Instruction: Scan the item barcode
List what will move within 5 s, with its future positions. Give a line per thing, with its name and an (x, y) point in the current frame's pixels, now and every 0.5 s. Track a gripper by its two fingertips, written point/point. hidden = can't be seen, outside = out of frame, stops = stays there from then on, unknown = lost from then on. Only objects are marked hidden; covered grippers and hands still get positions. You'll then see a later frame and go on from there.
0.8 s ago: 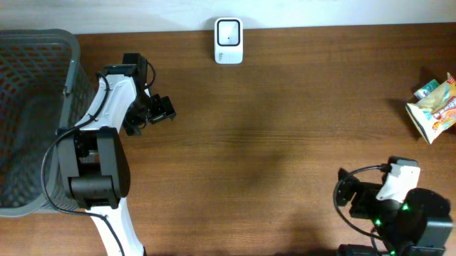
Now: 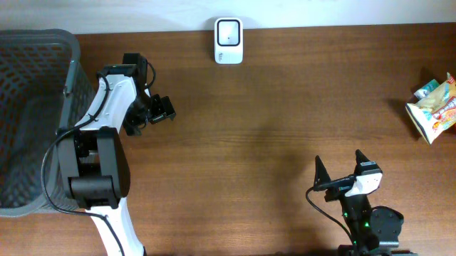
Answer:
robot's left gripper: (143, 133)/(172, 120) (143, 133)/(172, 120) (143, 133)/(172, 120) (143, 133)/(172, 120) (142, 137)/(172, 124) (129, 132)/(162, 121) (129, 140)/(164, 138) (125, 167)/(163, 171) (121, 157)/(162, 163) (117, 150)/(159, 156) (117, 155)/(157, 157)
robot's right gripper: (318, 157)/(355, 151) (321, 155)/(359, 152) (331, 153)/(369, 155) stops

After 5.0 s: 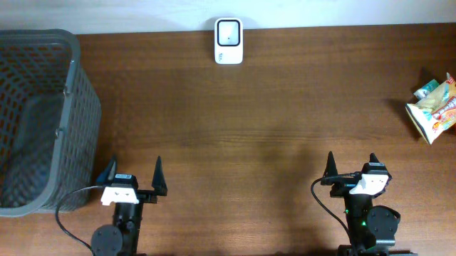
robot's left gripper: (117, 155)/(157, 157) (119, 162)/(157, 161) (118, 162)/(156, 161) (118, 162)/(156, 161) (115, 162)/(154, 161) (111, 164)/(150, 160) stops

